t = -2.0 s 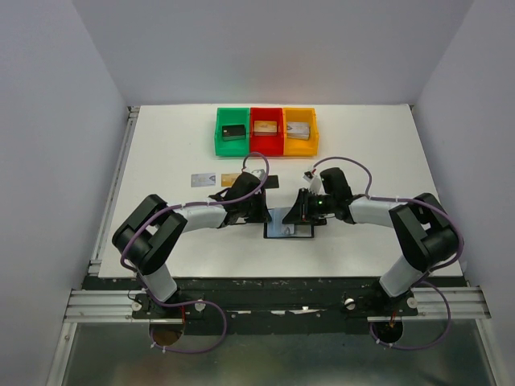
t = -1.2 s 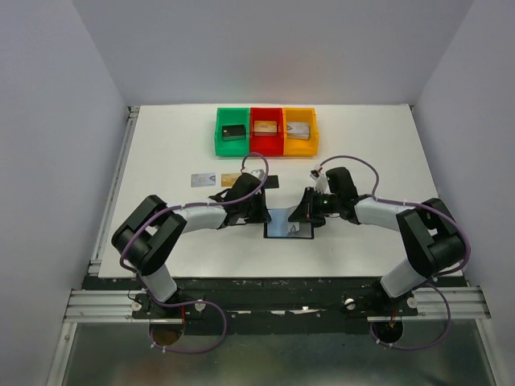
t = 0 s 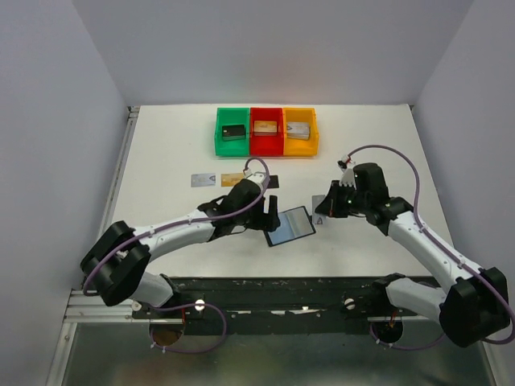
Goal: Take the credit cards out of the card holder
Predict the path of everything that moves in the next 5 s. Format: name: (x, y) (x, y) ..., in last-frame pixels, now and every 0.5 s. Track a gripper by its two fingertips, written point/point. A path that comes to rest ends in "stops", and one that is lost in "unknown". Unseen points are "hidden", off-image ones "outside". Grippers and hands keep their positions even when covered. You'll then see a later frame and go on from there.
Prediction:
silver credit card: (319, 210) (294, 226) (290, 241) (288, 247) (282, 238) (249, 202) (208, 194) stops
robot's left gripper: (258, 220)/(280, 224) (261, 208)/(276, 223) (269, 224)/(274, 238) (274, 233)/(275, 242) (276, 241)/(276, 241) (232, 193)/(232, 193) (198, 190)/(198, 190) (197, 189)/(197, 189) (198, 192)/(199, 190) (191, 198)/(198, 192) (179, 194)/(190, 185)
robot's right gripper: (316, 209)/(316, 209) (288, 230)/(288, 230) (286, 245)/(286, 245) (285, 250)/(285, 250) (284, 251)/(284, 248) (295, 208)/(307, 199) (293, 210)/(305, 205) (287, 211)/(298, 206) (286, 212)/(297, 207) (285, 212)/(296, 208) (291, 209)/(306, 206)

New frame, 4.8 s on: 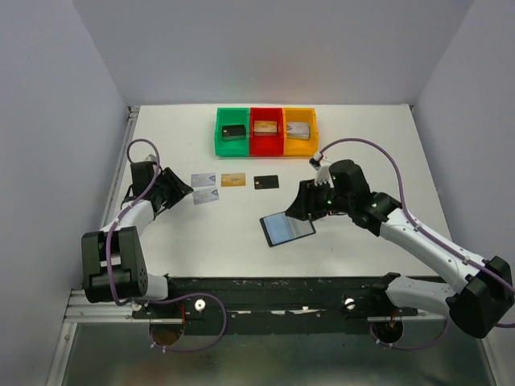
robot's left gripper: (183, 197)/(193, 188) (213, 194)/(227, 189) (218, 207)/(242, 198) (232, 207)/(252, 201) (265, 207)/(280, 208) (281, 212)/(294, 213) (283, 219)/(296, 221) (285, 218)/(299, 221) (283, 219)/(297, 222) (279, 217)/(294, 221) (276, 214)/(292, 218)
robot's right gripper: (286, 212)/(298, 209) (309, 214)/(325, 216) (313, 219)/(328, 222) (317, 215)/(320, 216) (315, 216)/(315, 216) (309, 216)/(309, 216) (305, 214)/(305, 214) stops

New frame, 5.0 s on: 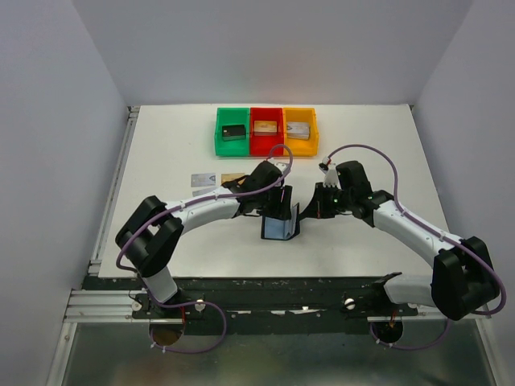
robot's left gripper: (276, 214)/(292, 218) (275, 215)/(290, 218) (254, 211)/(273, 212) (273, 211)/(289, 213) (281, 213)/(297, 217) (277, 216)/(294, 220) (274, 216)/(291, 220) (278, 216)/(295, 220) (278, 217)/(295, 221) stops

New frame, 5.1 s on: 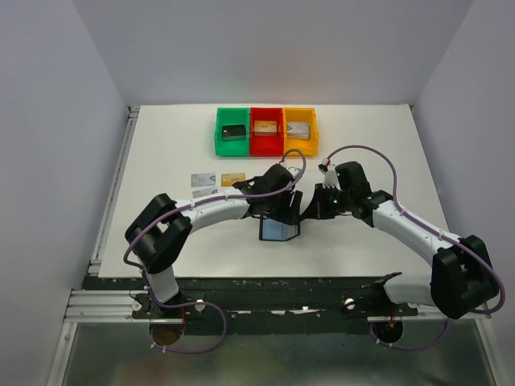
robot's left gripper: (282, 217)/(299, 223) (281, 218)/(298, 224) (276, 218)/(293, 223) (262, 216)/(280, 220) (242, 214)/(260, 215) (270, 211)/(271, 211) (272, 217)/(272, 217) stops
robot's right gripper: (304, 215)/(304, 215) (304, 215)/(304, 215) (304, 215)/(304, 215) (304, 215)/(304, 215) (309, 211)/(319, 211) (286, 211)/(290, 211) (282, 221)/(286, 221) (283, 224)/(288, 225) stops

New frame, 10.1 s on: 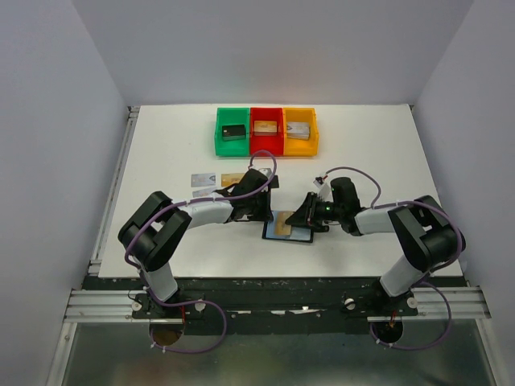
gold credit card: (284, 224) (283, 223) (288, 222) (294, 222) (313, 208) (302, 213) (289, 227) (287, 229) (281, 219) (261, 197) (236, 188)
robot's left gripper: (273, 219)/(273, 219) (273, 219)/(273, 219) (273, 219)/(273, 219) (273, 219)/(273, 219) (268, 218)/(275, 219) (265, 192)/(280, 203) (273, 201)/(272, 214) (279, 216)/(278, 222) (281, 223)/(281, 223) (241, 181)/(241, 181) (232, 186)/(232, 186)
robot's right gripper: (286, 222)/(289, 223) (287, 221)/(289, 222) (290, 220)/(290, 220) (299, 221)/(299, 221) (317, 209)/(317, 209) (307, 212)/(307, 212) (295, 227)/(295, 227) (292, 227)/(292, 227) (290, 229)/(293, 224) (317, 190)/(329, 186) (310, 207)/(321, 205)

